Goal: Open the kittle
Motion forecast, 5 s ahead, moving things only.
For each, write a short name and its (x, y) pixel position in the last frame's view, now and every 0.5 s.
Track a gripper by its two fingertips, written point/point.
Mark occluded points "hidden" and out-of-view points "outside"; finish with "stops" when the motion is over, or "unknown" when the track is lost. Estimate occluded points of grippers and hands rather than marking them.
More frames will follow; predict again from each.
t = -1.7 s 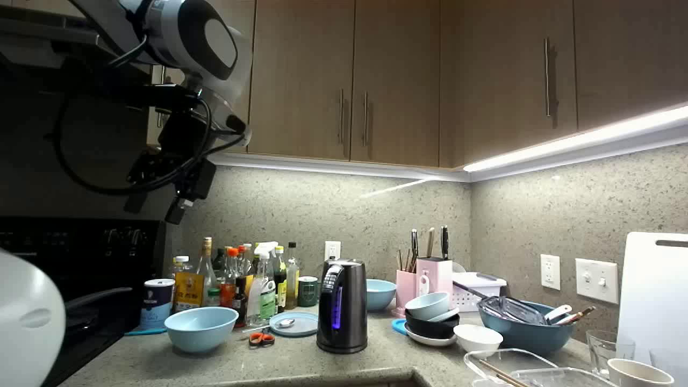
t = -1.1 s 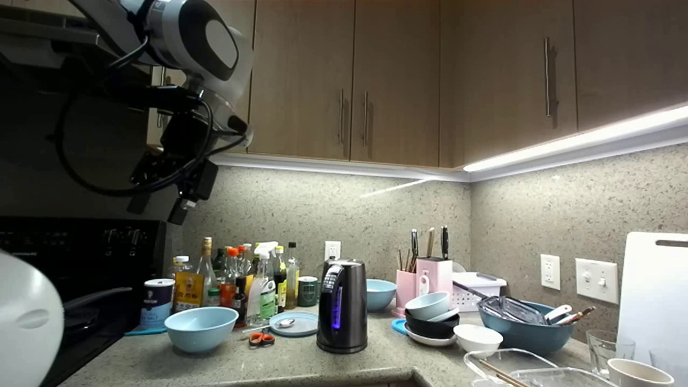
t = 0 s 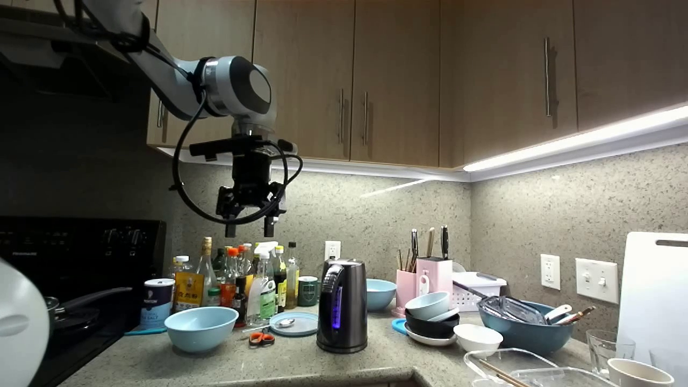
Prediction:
gripper: (268, 237)/(232, 238) (297, 251)/(266, 254) (318, 259)/(288, 264) (326, 260)/(298, 261) (346, 258)/(319, 260) (354, 266)/(326, 268) (358, 262)/(331, 265) (355, 264)/(328, 267) (355, 266)/(328, 270) stops

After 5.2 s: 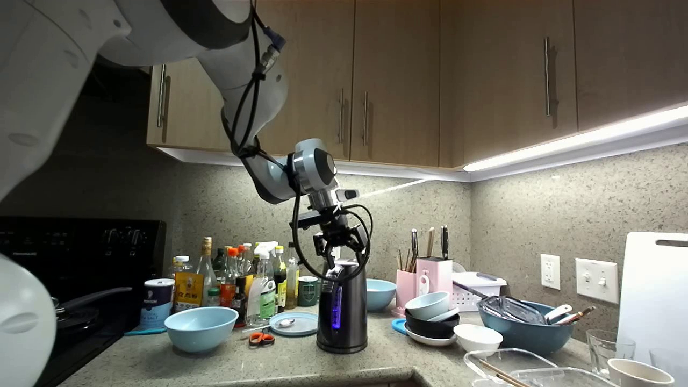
gripper: (360, 266)/(334, 269) (361, 266)/(335, 269) (361, 267)/(335, 270) (361, 274)/(335, 277) (362, 276)/(336, 279) (361, 278)/(335, 280) (359, 281)/(334, 280) (358, 286)/(332, 280) stops

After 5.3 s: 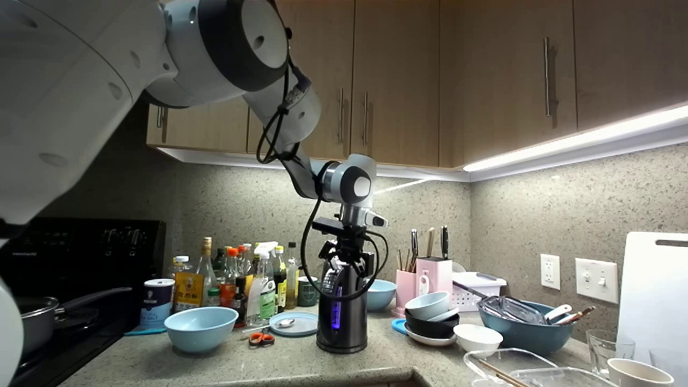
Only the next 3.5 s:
black kettle lid: (344, 262) (344, 262) (344, 262) (344, 262) (341, 254) stops
gripper: (356, 290)/(331, 280) (356, 291)/(331, 281) (356, 292)/(331, 281) (356, 294)/(331, 282) (356, 277)/(331, 268) (342, 234)/(316, 229) (327, 207)/(302, 202) (327, 208)/(302, 204)

